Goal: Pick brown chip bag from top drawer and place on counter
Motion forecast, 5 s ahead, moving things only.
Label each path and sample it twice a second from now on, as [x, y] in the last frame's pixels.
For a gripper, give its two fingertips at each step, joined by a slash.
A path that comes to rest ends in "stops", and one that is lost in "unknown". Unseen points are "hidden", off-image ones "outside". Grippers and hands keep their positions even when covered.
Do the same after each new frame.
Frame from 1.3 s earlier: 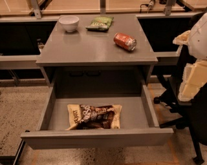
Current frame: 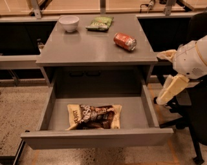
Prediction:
brown chip bag: [94, 118] [94, 118] [94, 118] [94, 118] [94, 118] [94, 118] [94, 118] [94, 117] [98, 113] [101, 104] [101, 82]
robot gripper: [158, 55]/[159, 102] [153, 58]/[153, 102] [148, 60]/[147, 103] [132, 70]/[130, 109] [120, 82]/[118, 116] [112, 93]/[110, 123] [109, 102]/[104, 128] [108, 108]/[105, 123] [110, 107]/[109, 116] [114, 99]/[112, 105] [115, 76]/[114, 81]

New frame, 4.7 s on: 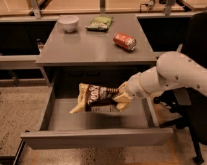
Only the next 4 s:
brown chip bag: [101, 99] [101, 74] [98, 56] [93, 44] [92, 40] [91, 36] [83, 30] [76, 32] [76, 40]
robot gripper: [114, 94]/[113, 99] [116, 67]/[115, 73] [112, 46]/[110, 53] [107, 34]/[105, 41] [104, 33]/[102, 39] [101, 32]/[100, 36] [94, 28]/[92, 32] [87, 27]/[84, 32] [85, 25]/[79, 37]

